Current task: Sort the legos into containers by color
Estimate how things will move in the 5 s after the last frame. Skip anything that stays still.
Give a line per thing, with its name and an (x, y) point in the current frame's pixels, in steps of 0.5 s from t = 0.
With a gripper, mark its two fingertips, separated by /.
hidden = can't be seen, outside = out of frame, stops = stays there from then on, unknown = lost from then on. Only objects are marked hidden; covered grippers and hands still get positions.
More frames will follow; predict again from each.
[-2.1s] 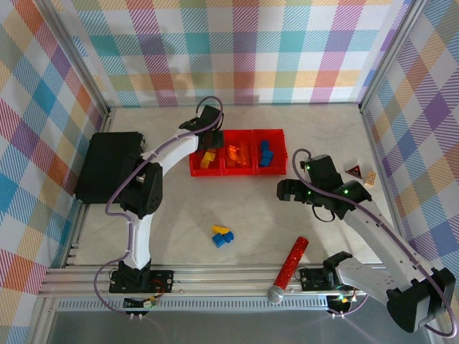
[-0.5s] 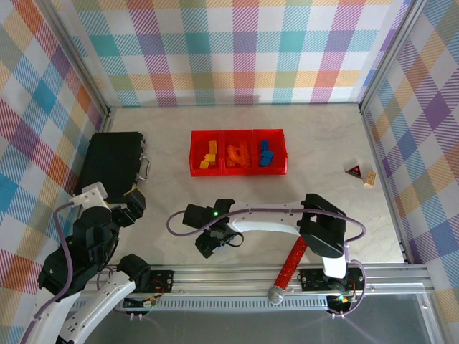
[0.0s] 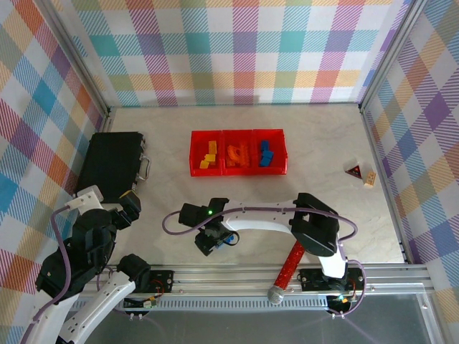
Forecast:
larger blue lego brick: (219, 240) hidden hidden hidden (265, 145) stops
robot's left gripper: (100, 205)/(129, 193) (100, 206)/(129, 193) (100, 206)/(129, 194) (126, 203)/(153, 192) (145, 205)/(170, 195) (164, 221)/(185, 210) (184, 236)/(204, 224) (207, 233)/(224, 221) (215, 230)/(228, 220) (222, 226)/(226, 222) (210, 201)/(215, 198)
robot's right gripper: (208, 248)/(221, 236) (209, 250)/(220, 240) (214, 240)/(220, 234) (259, 155)/(267, 153) (271, 144)/(278, 143) (265, 141)/(279, 139) (271, 153)/(288, 153) (294, 167)/(320, 171) (297, 172)/(323, 176) stops

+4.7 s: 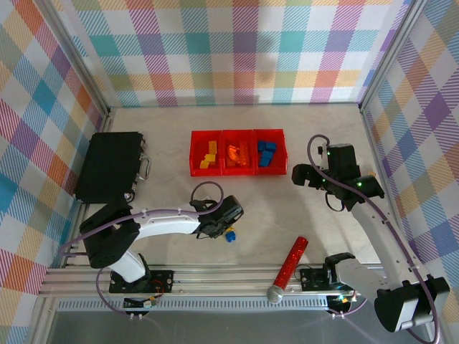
yellow lego brick: (227, 228) hidden (205, 142) (205, 144) (201, 147) stops
robot's left gripper: (221, 225)/(225, 221) (199, 170)/(203, 167) (200, 140)/(205, 138) (202, 138)/(207, 137) (197, 144)/(213, 143) (196, 164)/(220, 164) (214, 216)/(239, 221) (220, 235)/(242, 232) (225, 236)/(241, 231) (225, 237)/(238, 232) (227, 236)/(235, 233)
robot's right gripper: (298, 173)/(324, 176) (297, 173)/(323, 176) (297, 174)/(323, 177) (294, 175)/(320, 178) (293, 176)/(318, 178) (292, 177)/(317, 180) (284, 186)/(307, 190) (283, 190)/(305, 196) stops

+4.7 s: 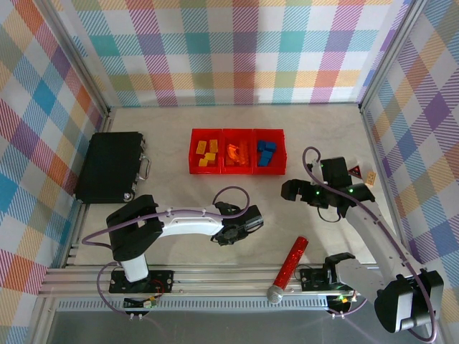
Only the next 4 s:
robot's left gripper: (226, 236)/(236, 233) (230, 228)/(238, 227) (245, 165)/(253, 164) (263, 144)/(270, 145) (260, 138)/(277, 139) (250, 122)/(275, 126) (184, 124)/(212, 127) (140, 166)/(166, 160) (133, 179)/(159, 173)
robot's right gripper: (284, 192)/(306, 196) (287, 190)/(309, 195) (298, 182)/(322, 188) (301, 182)/(326, 189) (298, 187)/(321, 194) (298, 185)/(321, 192) (306, 168)/(332, 174) (300, 172)/(324, 169) (305, 168)/(329, 168)

